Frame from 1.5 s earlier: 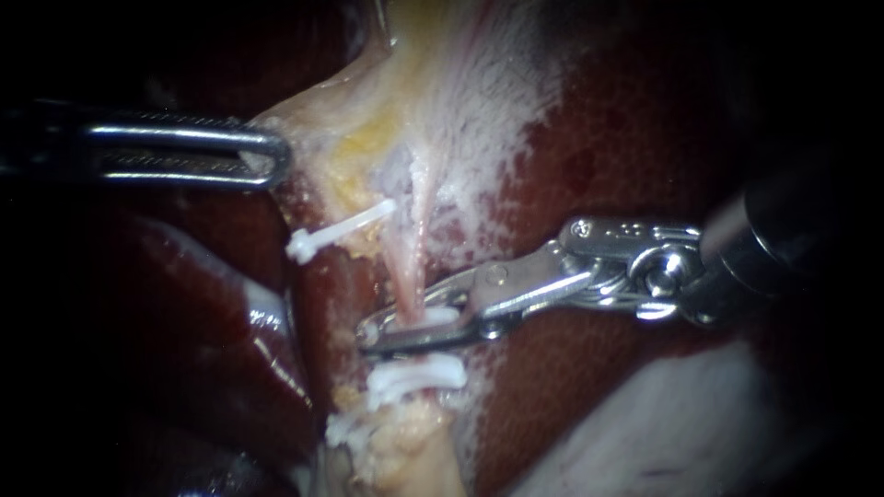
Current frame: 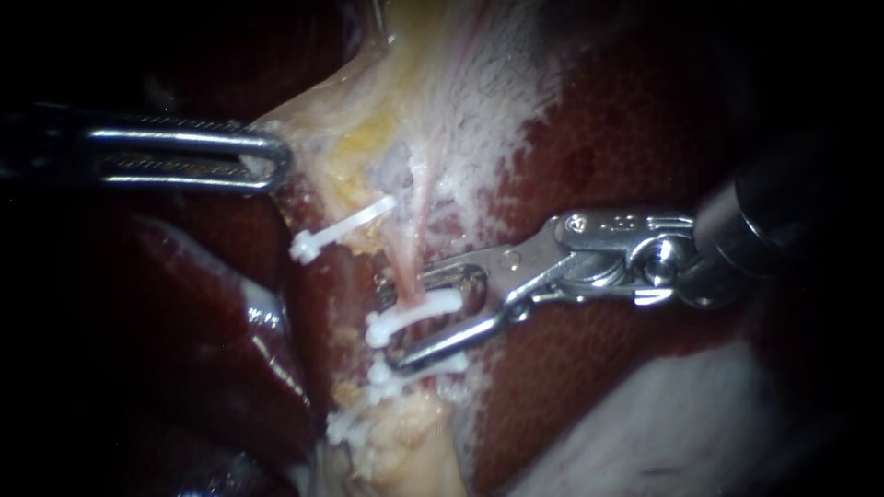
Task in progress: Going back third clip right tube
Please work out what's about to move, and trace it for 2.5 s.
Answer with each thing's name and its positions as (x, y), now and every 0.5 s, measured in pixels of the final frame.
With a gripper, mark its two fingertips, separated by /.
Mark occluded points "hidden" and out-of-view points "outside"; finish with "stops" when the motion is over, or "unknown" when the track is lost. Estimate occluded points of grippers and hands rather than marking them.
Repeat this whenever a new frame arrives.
gallbladder tissue: (394, 119) (394, 120) (393, 119) (392, 119) (412, 121) (434, 130)
white surgical clip: (413, 316) (414, 318) (415, 318) (416, 316) (431, 312) (446, 309)
left gripper: (286, 148)/(283, 178) (286, 149)/(283, 178) (286, 146)/(283, 175) (289, 144)/(286, 173) (316, 148)/(312, 173) (363, 157)/(359, 178)
right gripper: (378, 284)/(391, 364) (424, 278)/(453, 360) (495, 245)/(518, 337) (543, 221)/(559, 319) (547, 215)/(561, 316) (551, 220)/(565, 323)

